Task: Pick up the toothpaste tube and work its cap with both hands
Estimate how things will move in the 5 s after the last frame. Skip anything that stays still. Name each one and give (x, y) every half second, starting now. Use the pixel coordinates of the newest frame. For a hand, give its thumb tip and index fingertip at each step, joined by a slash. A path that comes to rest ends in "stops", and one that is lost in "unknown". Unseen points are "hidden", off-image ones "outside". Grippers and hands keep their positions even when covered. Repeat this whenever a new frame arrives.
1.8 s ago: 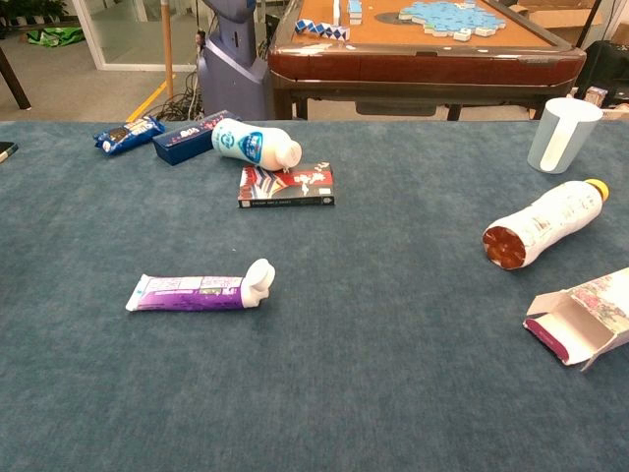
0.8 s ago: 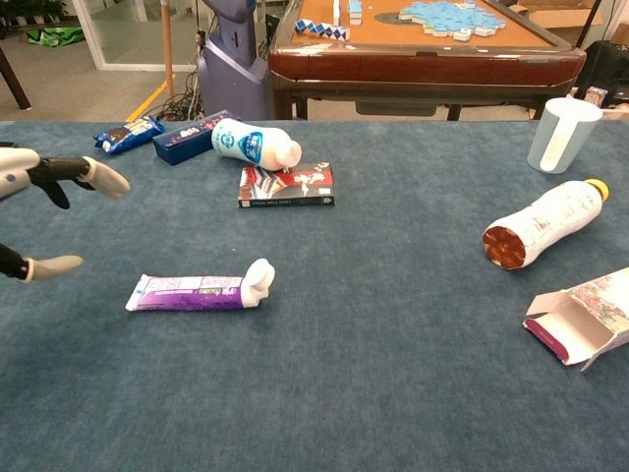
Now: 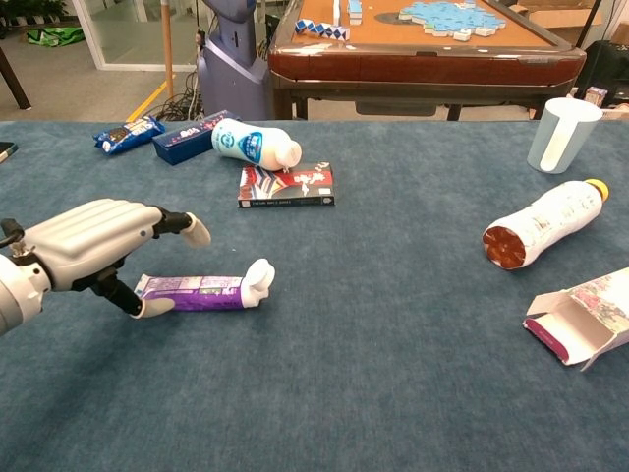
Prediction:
purple toothpaste tube with white flip cap: (203, 291) (207, 289) (209, 282) (209, 282) (210, 285) (208, 283) (195, 221) (231, 196) (253, 189) (255, 184) (256, 179)
left robot hand: (173, 304)/(207, 243) (183, 306)/(215, 250) (179, 296)/(210, 249) (189, 297)/(214, 262) (193, 303)/(216, 267) (202, 292)/(211, 270) (187, 233)/(194, 206) (221, 208)/(229, 177) (245, 200)/(250, 170) (247, 194)/(250, 166) (248, 188)/(250, 161)
right robot hand: outside outside outside outside outside outside outside outside (391, 27)/(335, 53) (365, 73)/(325, 92) (350, 112)/(322, 125)

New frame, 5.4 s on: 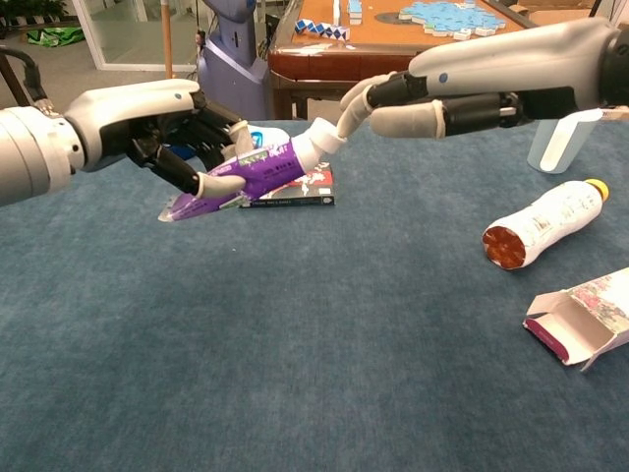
purple toothpaste tube with white flip cap: (255, 173) (260, 161) (270, 122) (273, 101) (275, 85) (276, 81) (276, 76) (269, 71) (264, 71) (261, 76) (253, 136)
left robot hand: (244, 183)/(246, 155) (250, 172)/(251, 145) (259, 138)/(258, 108) (262, 120)/(258, 91) (262, 105)/(255, 76) (264, 101)/(257, 72) (266, 95)/(257, 67) (260, 91)/(250, 62) (257, 90)/(246, 59) (254, 91)/(244, 60) (244, 148)/(241, 117)
right robot hand: (372, 122)/(341, 135) (367, 85)/(335, 108) outside outside outside outside outside outside outside outside outside

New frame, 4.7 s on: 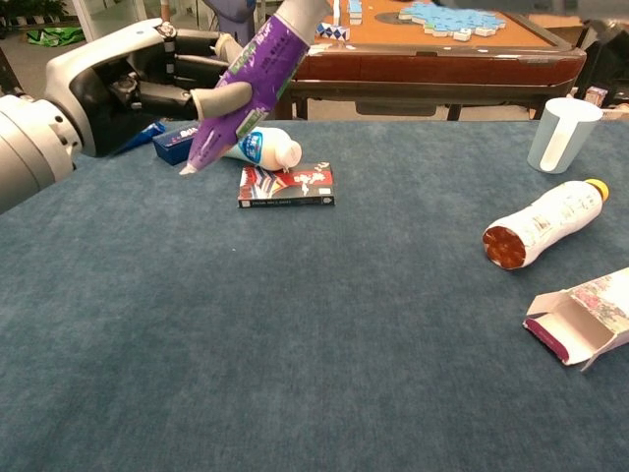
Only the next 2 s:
purple toothpaste tube with white flip cap: (259, 77) (248, 175) (224, 251) (221, 274) (224, 277)
left robot hand: (251, 91)/(242, 61) (240, 186)/(241, 154) (221, 257)/(229, 234) (187, 252)/(223, 207) (62, 187)/(96, 131)

